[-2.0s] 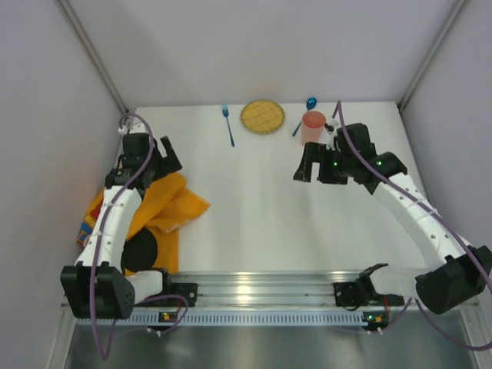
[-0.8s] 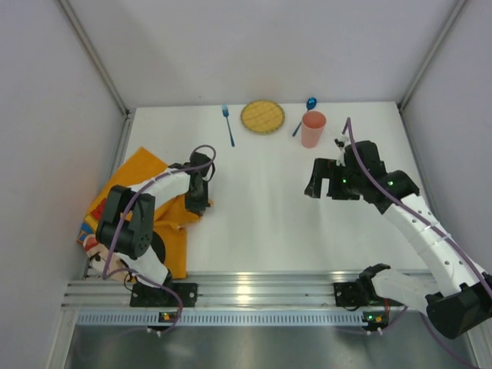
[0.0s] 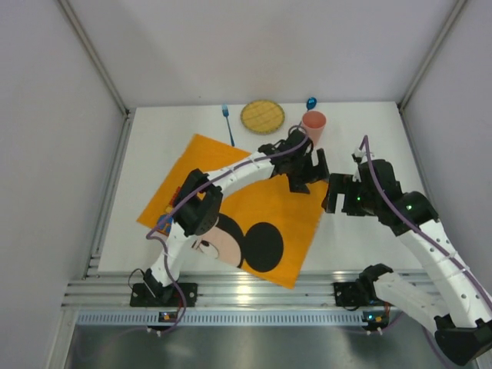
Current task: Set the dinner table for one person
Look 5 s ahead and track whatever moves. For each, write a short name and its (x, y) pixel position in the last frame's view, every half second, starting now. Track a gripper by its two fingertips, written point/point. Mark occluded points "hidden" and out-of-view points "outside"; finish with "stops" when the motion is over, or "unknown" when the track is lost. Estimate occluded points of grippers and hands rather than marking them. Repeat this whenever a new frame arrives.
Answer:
orange Mickey Mouse placemat: (236, 209) (255, 211) (253, 209) (254, 204) (266, 202) stops
yellow woven plate: (262, 116) (262, 116) (262, 116) (262, 116) (262, 116) (263, 116) (264, 116) (269, 115) (275, 115) (271, 137) (263, 178)
robot's left gripper: (310, 191)/(332, 182) (271, 143)/(292, 130) (201, 201)/(225, 196) (198, 212)/(222, 206) (199, 203)/(223, 196) (207, 147)/(225, 133) (242, 124)/(256, 110) (246, 126)/(259, 113) (259, 119)/(259, 119) (252, 125)/(252, 124) (240, 161)/(240, 161)
robot's right gripper: (323, 203)/(350, 205) (310, 218)/(334, 223) (290, 224)/(311, 231) (293, 203)/(313, 210) (314, 194)/(335, 202) (320, 177)/(343, 184) (325, 192)/(349, 201) (326, 182)/(350, 193) (327, 174)/(350, 185) (330, 174)/(353, 184) (330, 178)/(353, 188)

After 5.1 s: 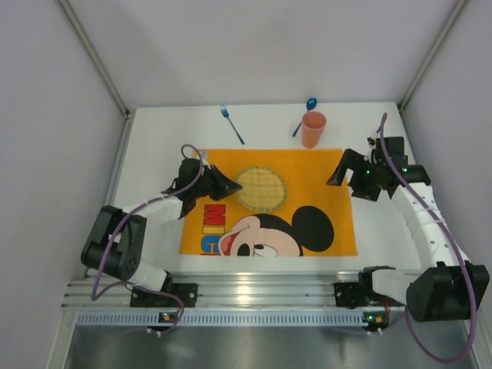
yellow woven plate: (261, 189) (264, 203) stops
pink cup: (313, 128) (313, 128) (313, 128) (315, 128) (324, 132) (328, 147) (327, 166) (326, 169) (325, 170) (326, 168) (328, 166)
robot's left gripper: (241, 186)/(241, 185) (245, 199)/(246, 198) (233, 199)/(251, 188) (230, 187)/(248, 178) (214, 159)/(236, 151) (216, 143)/(237, 135) (220, 135)/(238, 128) (221, 131)/(237, 125) (219, 127)/(228, 126) (215, 114)/(225, 110) (236, 124)/(247, 121)
robot's right gripper: (329, 182)/(351, 192) (329, 191)/(352, 202) (324, 133)/(346, 145) (317, 128)/(331, 137) (332, 128)/(333, 129) (331, 169)/(333, 169) (327, 162)/(343, 164) (324, 170)/(345, 175) (325, 176)/(346, 181) (325, 176)/(346, 182) (343, 185)/(364, 193)

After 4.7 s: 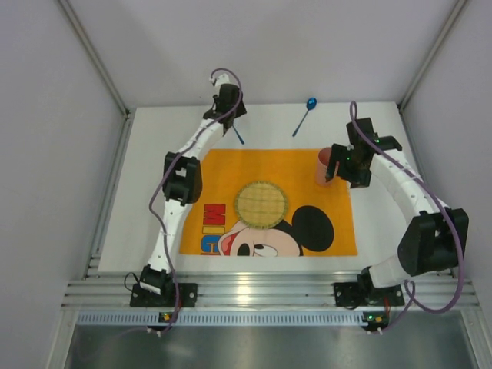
blue fork: (232, 125) (231, 126) (229, 126) (228, 126) (231, 125) (232, 125) (232, 126) (235, 126) (233, 127) (223, 122) (214, 133)
robot's left gripper: (231, 109)/(241, 106) (229, 124)/(242, 122) (221, 126)/(234, 124) (223, 124)/(225, 124) (217, 125)/(226, 123) (225, 123)/(235, 121) (226, 126)/(233, 124) (237, 133)/(238, 133) (234, 134)/(234, 134) (224, 120)/(224, 120) (213, 124)/(213, 124)
robot's right gripper: (329, 180)/(350, 185) (348, 189)/(370, 198) (345, 192)/(366, 201) (344, 194)/(364, 202) (342, 193)/(362, 201) (345, 192)/(365, 201) (349, 195)/(369, 205) (348, 202)/(368, 212) (346, 206)/(366, 216) (344, 206)/(364, 216) (336, 176)/(356, 185)

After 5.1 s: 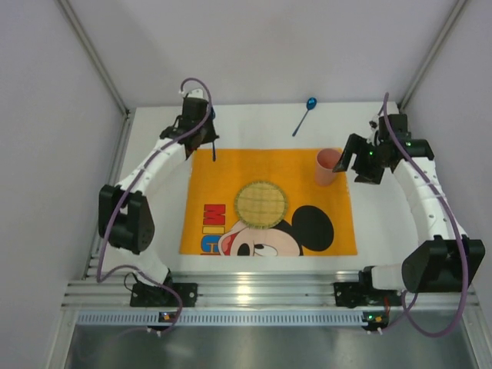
blue fork: (213, 135) (212, 202) (209, 210) stops
blue spoon: (304, 117) (304, 117) (304, 117) (304, 117) (304, 117) (304, 117) (306, 117) (339, 119) (345, 120) stops
robot's left gripper: (213, 134)/(213, 134) (212, 205)/(214, 205) (203, 212)/(227, 209) (201, 205)/(224, 202) (209, 190)/(231, 187) (211, 187)/(233, 184) (191, 188)/(214, 184) (194, 189)/(216, 185) (202, 188)/(223, 185) (203, 182)/(224, 179) (201, 184)/(222, 181)
robot's right gripper: (335, 170)/(354, 179) (317, 122)/(336, 134) (285, 114)/(291, 121) (284, 106)/(286, 109) (317, 112)/(318, 113) (299, 100)/(300, 102) (300, 118)/(300, 118) (348, 134)/(348, 134) (331, 105)/(344, 120) (341, 101)/(354, 116) (334, 109)/(348, 122)

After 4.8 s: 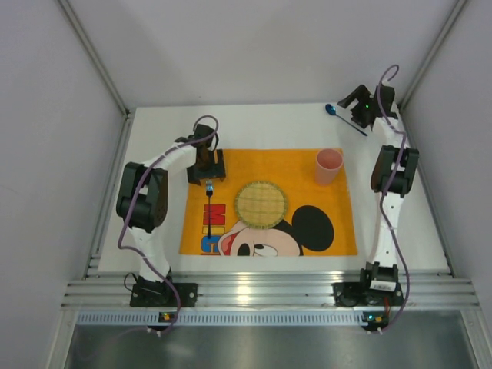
blue spoon: (345, 120) (343, 122) (337, 125) (336, 126) (345, 129) (362, 150) (365, 166) (363, 168) (362, 168) (371, 161) (317, 183)
robot's left gripper: (201, 184)/(222, 180) (198, 189)/(220, 186) (198, 190)/(219, 186) (199, 190)/(220, 186) (199, 188)/(220, 185) (202, 191)/(222, 187) (204, 199)/(224, 195) (202, 206)/(223, 202) (199, 207)/(219, 203) (200, 214)/(220, 210) (190, 207)/(214, 200)
robot's right gripper: (338, 104)/(350, 117) (336, 118)/(350, 128) (330, 130)/(342, 133) (336, 135)/(336, 135) (343, 136)/(343, 136) (373, 153)/(373, 153) (366, 186)/(366, 186) (356, 163)/(369, 168) (365, 162)/(365, 162) (379, 160)/(379, 160) (306, 171)/(306, 171)

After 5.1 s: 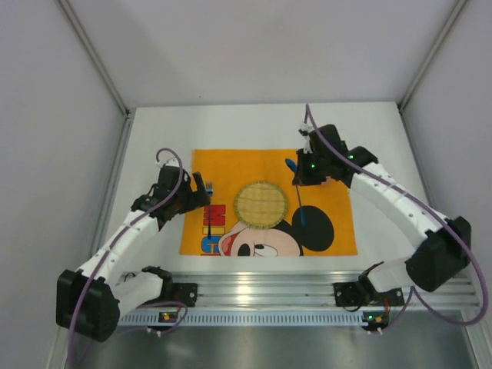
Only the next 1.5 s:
blue spoon: (297, 191) (299, 207) (300, 213) (300, 213)
robot's left gripper: (185, 206)/(209, 199) (175, 218)/(198, 205) (170, 219)/(193, 205) (158, 209)/(184, 198)
robot's right gripper: (295, 182)/(295, 182) (300, 200)/(305, 200) (287, 192)/(313, 191) (328, 224)/(346, 227)

